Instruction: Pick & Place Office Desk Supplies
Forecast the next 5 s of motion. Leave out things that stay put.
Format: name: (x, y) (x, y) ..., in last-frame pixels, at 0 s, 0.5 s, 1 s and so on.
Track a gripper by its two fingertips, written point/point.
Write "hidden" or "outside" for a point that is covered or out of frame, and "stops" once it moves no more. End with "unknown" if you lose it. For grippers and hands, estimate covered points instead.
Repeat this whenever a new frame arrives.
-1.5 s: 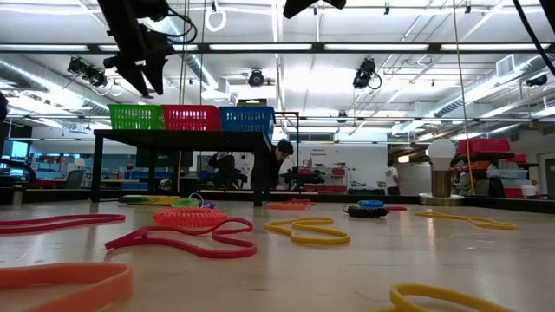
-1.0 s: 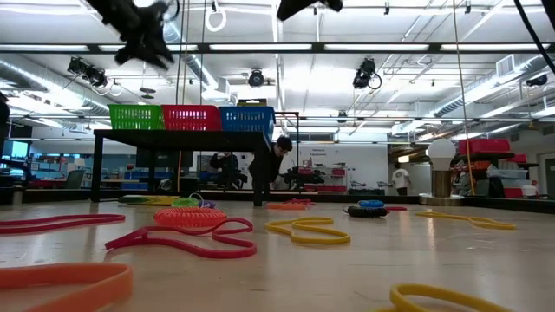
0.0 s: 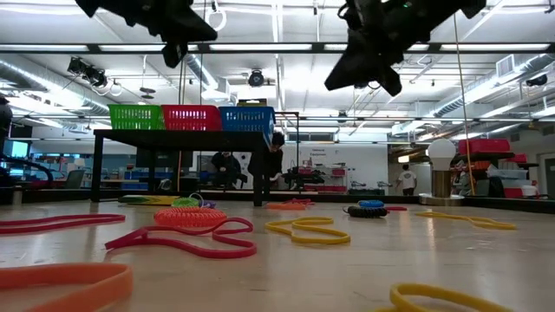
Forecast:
orange spiral coil keychain: (190, 217) (190, 217) (190, 217) (190, 217) (188, 212) (200, 137) (213, 45) (203, 93) hidden hidden hidden
robot's left gripper: (216, 37)/(216, 35) (175, 91)/(175, 91) (181, 157)/(189, 151) (178, 210)/(192, 206) (170, 223)/(178, 222) (189, 111)/(190, 111) (207, 44)/(208, 44) (195, 93)/(195, 93) (188, 109)/(195, 108) (208, 66)/(209, 64) (249, 60)/(249, 60)
robot's right gripper: (327, 86)/(328, 88) (351, 105)/(351, 105) (351, 104)/(351, 105) (353, 105)/(353, 105) (353, 105)/(353, 106) (350, 102)/(350, 103) (345, 99)/(345, 99) (339, 95)/(339, 96) (339, 96)/(340, 97) (339, 95)/(340, 95) (338, 110)/(338, 110)

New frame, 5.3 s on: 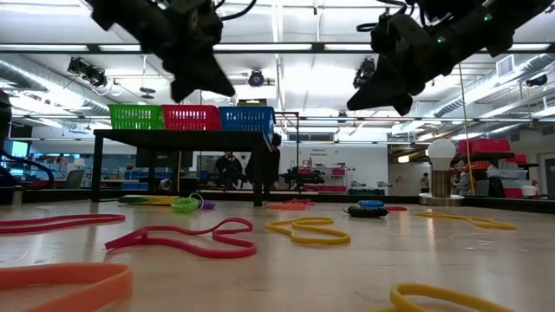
red rubber band: (57, 224) (57, 224) (57, 224) (58, 219) (95, 183) (211, 94) (192, 68) (164, 95) hidden hidden hidden
robot's left gripper: (232, 93)/(232, 91) (143, 154)/(144, 150) (84, 210)/(86, 209) (80, 224)/(80, 224) (147, 142)/(147, 142) (209, 46)/(209, 46) (193, 32)/(193, 32) (162, 64)/(162, 64) (149, 88)/(152, 88) (147, 81)/(154, 79) (209, 52)/(209, 51)
robot's right gripper: (349, 106)/(349, 107) (367, 116)/(367, 116) (373, 122)/(373, 123) (374, 124)/(374, 124) (373, 124)/(374, 124) (370, 121)/(370, 121) (365, 116)/(366, 116) (365, 116)/(366, 116) (365, 116)/(366, 116) (365, 116)/(366, 116) (363, 124)/(364, 125)

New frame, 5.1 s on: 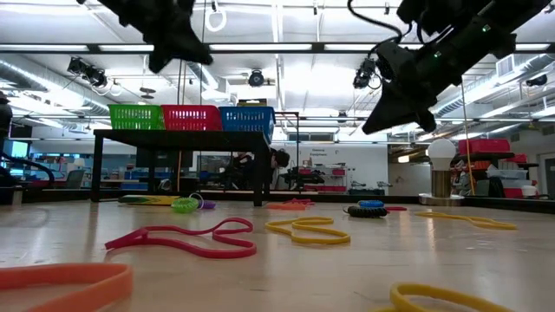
black spiral coil keychain: (366, 211) (366, 211) (366, 211) (366, 211) (366, 211) (365, 211) (348, 204) (312, 176) (285, 132) (260, 101) (236, 79)
robot's left gripper: (212, 63)/(213, 62) (230, 97)/(230, 97) (226, 102)/(226, 101) (227, 96)/(227, 95) (225, 112)/(225, 112) (228, 118)/(228, 117) (235, 120)/(235, 119) (238, 119)/(243, 101) (249, 118)/(249, 101) (250, 97)/(250, 96) (226, 74)/(226, 72)
robot's right gripper: (363, 131)/(364, 132) (370, 162)/(370, 163) (449, 134)/(449, 135) (403, 155)/(417, 167) (352, 181)/(374, 182) (357, 222)/(382, 223) (362, 211)/(367, 213) (302, 143)/(304, 144) (269, 95)/(271, 97) (269, 92)/(273, 96) (269, 94)/(283, 107)

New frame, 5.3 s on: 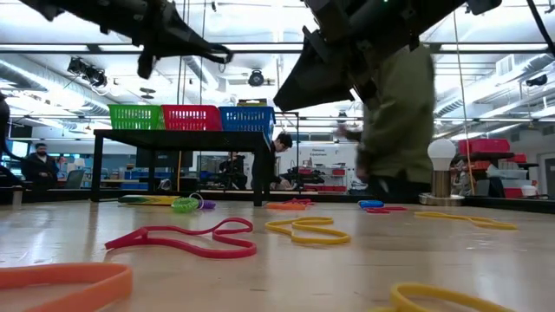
black spiral coil keychain: (219, 55) (193, 80) hidden hidden hidden hidden hidden hidden hidden hidden hidden
robot's left gripper: (209, 50)/(210, 49) (190, 76)/(191, 75) (200, 106)/(204, 104) (195, 78)/(203, 73) (202, 39)/(202, 38) (216, 41)/(216, 41) (233, 65)/(233, 64) (130, 94)/(128, 92) outside outside outside
robot's right gripper: (278, 105)/(282, 108) (283, 113)/(283, 113) (282, 112)/(284, 113) (282, 112)/(284, 113) (283, 112)/(284, 113) (322, 97)/(322, 98) (353, 130)/(353, 131) (395, 154)/(395, 155) (403, 164)/(403, 164) stops

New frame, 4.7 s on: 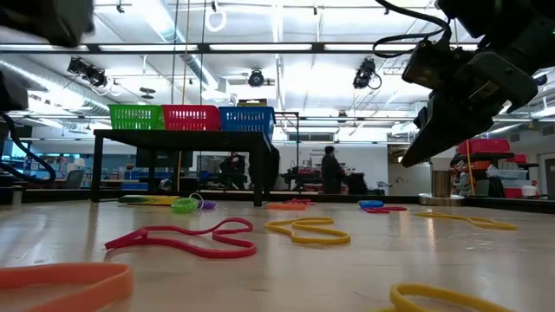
red rubber band: hidden hidden hidden (211, 26) (173, 71) (156, 104) (142, 107) (134, 106) (138, 110) hidden hidden
robot's left gripper: outside outside outside outside (171, 38)/(171, 38) (158, 96)/(158, 96) (137, 102)/(143, 102) (126, 87)/(140, 85) (138, 95)/(152, 93) (147, 83)/(159, 84) (177, 47)/(178, 47)
robot's right gripper: (404, 165)/(404, 165) (404, 164)/(404, 164) (396, 157)/(396, 158) (389, 152)/(388, 152) (376, 151)/(377, 151) (372, 148)/(372, 148) stops

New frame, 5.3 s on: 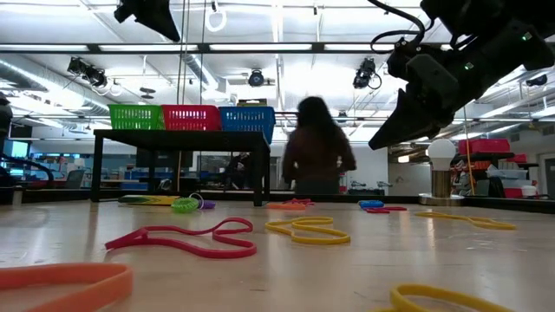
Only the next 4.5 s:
robot's left gripper: (179, 41)/(180, 41) (208, 63)/(208, 63) (216, 61)/(216, 60) (217, 67)/(217, 66) (206, 59)/(206, 59) (83, 59)/(82, 58) outside outside outside outside
robot's right gripper: (371, 146)/(371, 146) (371, 147)/(372, 147) (393, 137)/(393, 137) (432, 135)/(432, 135) (409, 142)/(409, 143) stops

